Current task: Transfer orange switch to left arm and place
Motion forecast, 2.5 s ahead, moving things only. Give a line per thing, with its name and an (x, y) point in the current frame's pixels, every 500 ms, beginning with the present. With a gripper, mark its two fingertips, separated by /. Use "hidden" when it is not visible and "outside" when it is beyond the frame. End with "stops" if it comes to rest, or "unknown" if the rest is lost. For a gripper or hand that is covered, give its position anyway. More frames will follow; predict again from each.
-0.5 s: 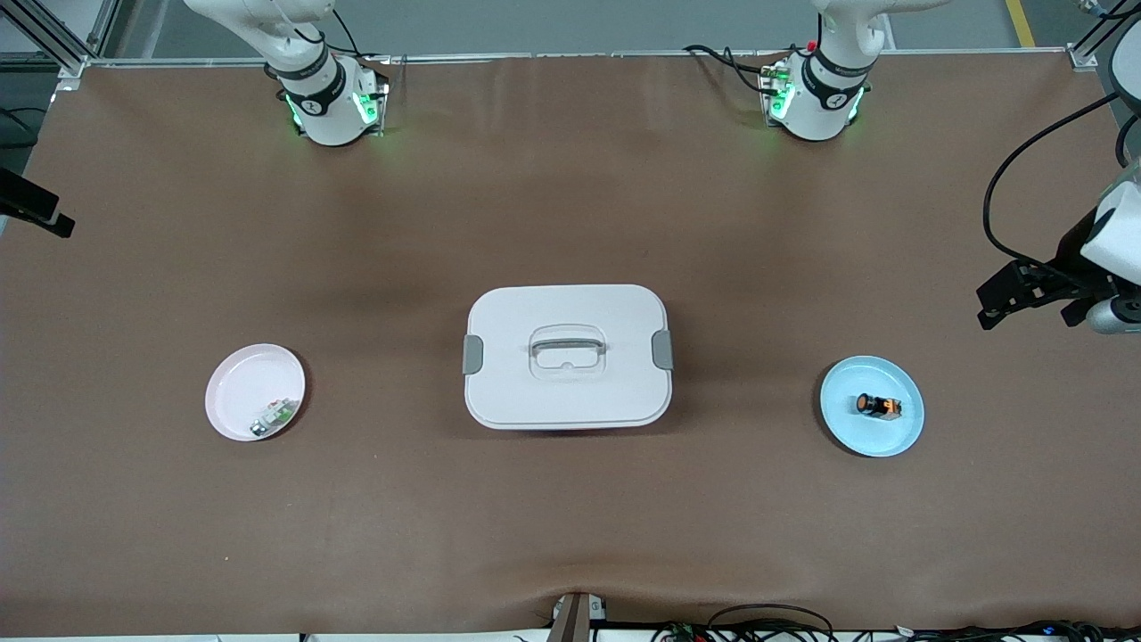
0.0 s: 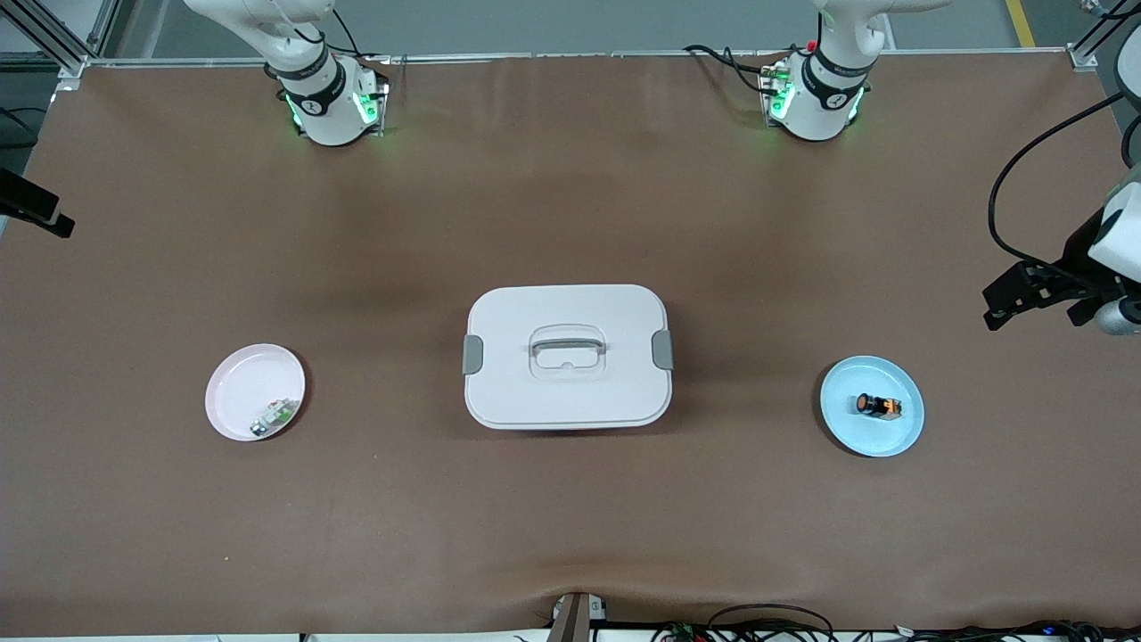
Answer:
robot's left gripper: (992, 324)/(1068, 320) (984, 314)/(1060, 310) (976, 280)/(1053, 281) (988, 285)/(1066, 287) (989, 298)/(1065, 297) (984, 294)/(1059, 293)

